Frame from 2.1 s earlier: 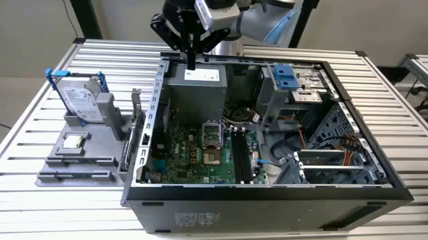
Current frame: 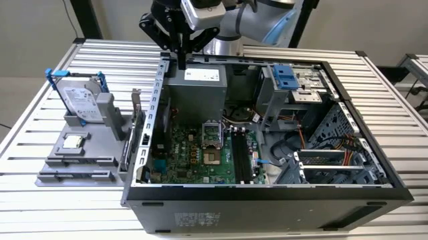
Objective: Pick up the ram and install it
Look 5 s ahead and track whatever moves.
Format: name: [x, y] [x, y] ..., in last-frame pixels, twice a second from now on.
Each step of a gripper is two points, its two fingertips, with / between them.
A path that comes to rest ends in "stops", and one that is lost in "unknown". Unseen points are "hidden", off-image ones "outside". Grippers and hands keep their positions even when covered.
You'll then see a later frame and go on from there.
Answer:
gripper: [183, 69]/[183, 69] [176, 69]/[176, 69] [169, 69]/[169, 69] [162, 69]/[162, 69] [154, 69]/[154, 69] [145, 69]/[145, 69] [135, 69]/[135, 69] [124, 69]/[124, 69] [113, 69]/[113, 69] [102, 69]/[102, 69] [90, 69]/[90, 69]

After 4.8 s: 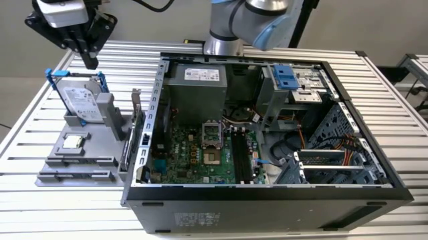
gripper: [95, 69]/[95, 69] [83, 70]/[83, 70] [72, 70]/[72, 70] [61, 70]/[61, 70] [59, 70]/[59, 70] [59, 71]/[59, 71] [56, 74]/[56, 74] [54, 78]/[54, 78] [50, 85]/[50, 85] [47, 91]/[47, 91] [43, 98]/[43, 98]

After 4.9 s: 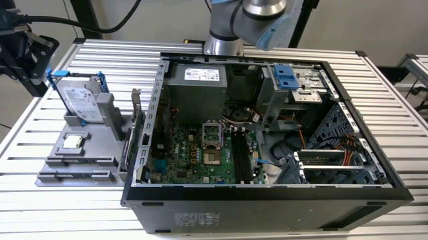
gripper: [44, 96]/[44, 96] [40, 103]/[40, 103] [38, 106]/[38, 106] stops

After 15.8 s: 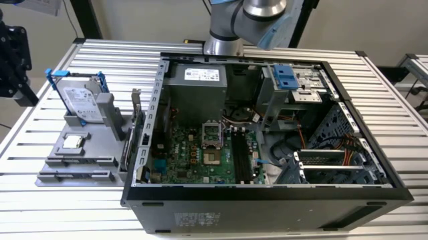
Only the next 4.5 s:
gripper: [34, 106]/[34, 106] [34, 106]/[34, 106] [40, 81]/[17, 123] [40, 81]/[18, 123] [41, 81]/[18, 123] [41, 82]/[19, 124] [43, 84]/[21, 127] [45, 88]/[24, 130] [47, 91]/[26, 133] [49, 94]/[29, 136]

